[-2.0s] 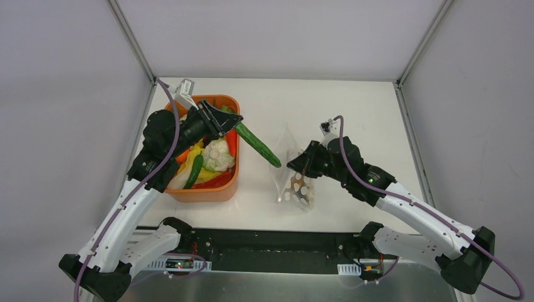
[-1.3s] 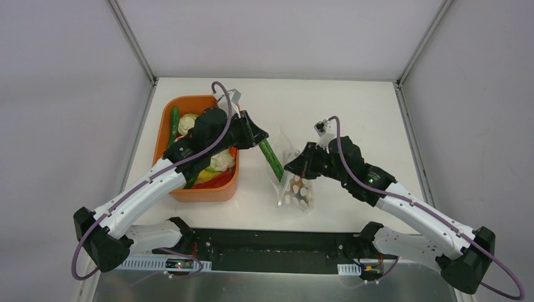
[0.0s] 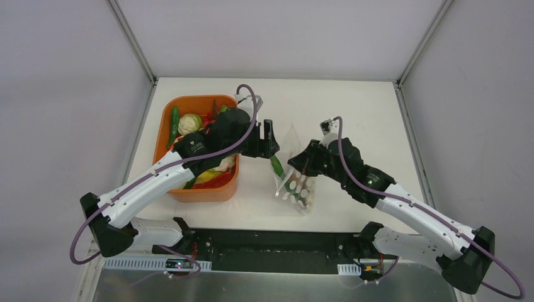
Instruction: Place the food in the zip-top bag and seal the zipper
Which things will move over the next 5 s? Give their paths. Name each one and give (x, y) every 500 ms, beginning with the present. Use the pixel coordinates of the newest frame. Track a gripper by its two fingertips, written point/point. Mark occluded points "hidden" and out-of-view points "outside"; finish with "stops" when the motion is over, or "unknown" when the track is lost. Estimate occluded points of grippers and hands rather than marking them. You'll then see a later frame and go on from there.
long green cucumber: (286, 179) (288, 182) (290, 182) (290, 182) (289, 184) (290, 181) (300, 177) (310, 174) (304, 183) stops
clear zip-top bag with white dots: (294, 174) (294, 174) (294, 174) (292, 176) (290, 173) (288, 163) (298, 158) (307, 154) (292, 171) stops
robot's left gripper: (262, 144)/(279, 147) (270, 152)/(274, 153) (282, 153)/(283, 154) (286, 147)/(290, 148) (279, 141)/(295, 147) (249, 139)/(271, 146) (236, 141)/(261, 147) (215, 144)/(241, 145) (206, 149)/(232, 148) (253, 153)/(273, 156) (270, 161)/(274, 162)
robot's right gripper: (289, 161)/(289, 161) (286, 164)/(286, 164) (286, 164)/(286, 164) (288, 164)/(288, 164) (293, 159)/(293, 159) (291, 152)/(291, 152) (302, 150)/(302, 150) (307, 149)/(307, 149) (286, 164)/(286, 164) (286, 160)/(287, 160) (289, 157)/(289, 157)

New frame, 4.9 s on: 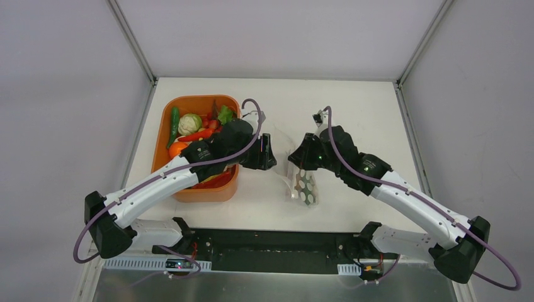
orange fruit: (179, 151) (179, 151) (179, 151) (179, 151) (179, 151) hidden hidden hidden hidden hidden (196, 133)
robot's left gripper: (265, 160)/(276, 162) (277, 161)/(277, 161) (268, 158)/(268, 158) (265, 150)/(268, 151) (247, 146)/(269, 151) (201, 143)/(228, 141) (171, 152)/(195, 141) (167, 155)/(189, 141) (169, 159)/(188, 146) (171, 156)/(183, 146) (187, 142)/(199, 133)
robot's right gripper: (289, 157)/(289, 157) (293, 159)/(295, 159) (296, 159)/(296, 159) (302, 158)/(302, 158) (300, 156)/(300, 156) (296, 156)/(296, 156) stops

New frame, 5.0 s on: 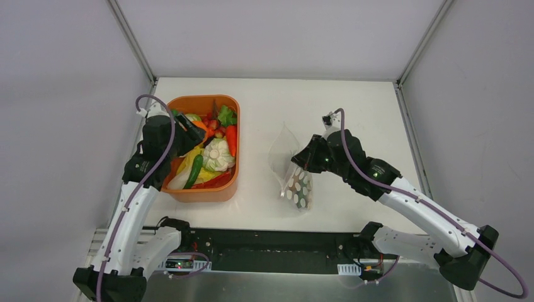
orange fruit: (196, 133) (271, 134) (280, 148) (285, 154) (293, 164) stops
small dark green cucumber: (174, 127) (174, 129) (174, 129) (174, 129) (174, 129) hidden hidden hidden (176, 137) stops
robot's left gripper: (192, 139)/(204, 131) (264, 136)/(275, 138) (274, 149)/(285, 153) (272, 149)/(288, 156) (254, 138)/(275, 148) (185, 133)/(212, 130) (168, 116)/(189, 113) (168, 116)/(185, 114) (166, 110)/(180, 109) (169, 114)/(181, 113) (176, 117)/(194, 115)

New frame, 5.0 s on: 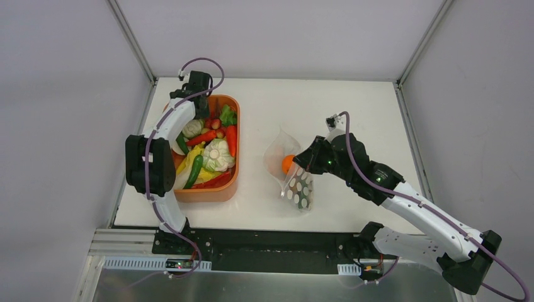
pale green cabbage: (192, 128) (191, 130) (191, 131) (188, 123) (227, 122) (258, 135) (269, 151) (280, 168) (287, 178) stops
robot's left gripper: (179, 118)/(197, 116) (185, 124)/(204, 121) (191, 128)/(198, 127) (186, 120)/(191, 118) (219, 120)/(224, 120) (263, 138)/(267, 139) (272, 153)/(276, 153) (264, 157)/(277, 159) (259, 152)/(274, 156) (218, 149)/(243, 151) (215, 147)/(231, 145)

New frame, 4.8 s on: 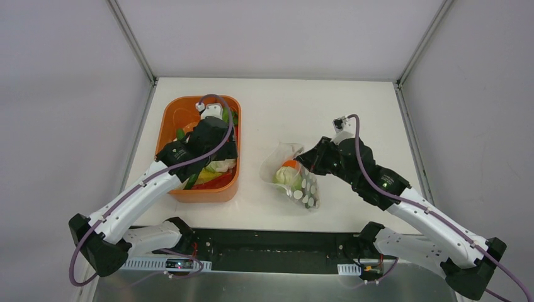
green chili pepper: (194, 172) (194, 172) (194, 172) (194, 172) (194, 172) (194, 172) (194, 172) (194, 172) (192, 172) (191, 168) (224, 143)
robot's left gripper: (216, 147)/(234, 147) (222, 146)/(236, 143) (229, 147)/(236, 146) (229, 150)/(234, 149) (229, 152)/(236, 151) (219, 151)/(235, 149) (201, 152)/(219, 150) (187, 165)/(205, 162) (191, 164)/(198, 164) (189, 155)/(195, 153) (221, 134)/(225, 132)

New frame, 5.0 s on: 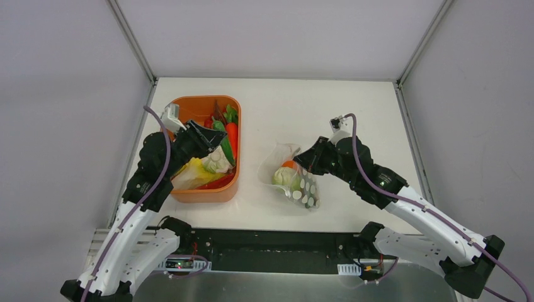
green chili pepper: (224, 143) (251, 137) (266, 144) (280, 152) (285, 164) (293, 171) (299, 176) (304, 180) stops
robot's left gripper: (221, 133)/(225, 132) (247, 127)/(250, 125) (265, 136)/(267, 134) (278, 145)/(280, 142) (283, 158)/(286, 155) (289, 165)/(294, 161) (287, 167)/(297, 164) (273, 160)/(285, 161) (255, 171)/(270, 172) (265, 173)/(267, 174) (270, 166)/(270, 166)
robot's right gripper: (295, 157)/(295, 157) (295, 157)/(295, 157) (295, 157)/(295, 157) (295, 158)/(296, 158) (296, 156)/(297, 156) (297, 155)/(298, 155) (298, 155)/(298, 155) (298, 155)/(298, 155) (298, 155)/(298, 155) (299, 157)/(299, 157) (303, 162)/(306, 163)

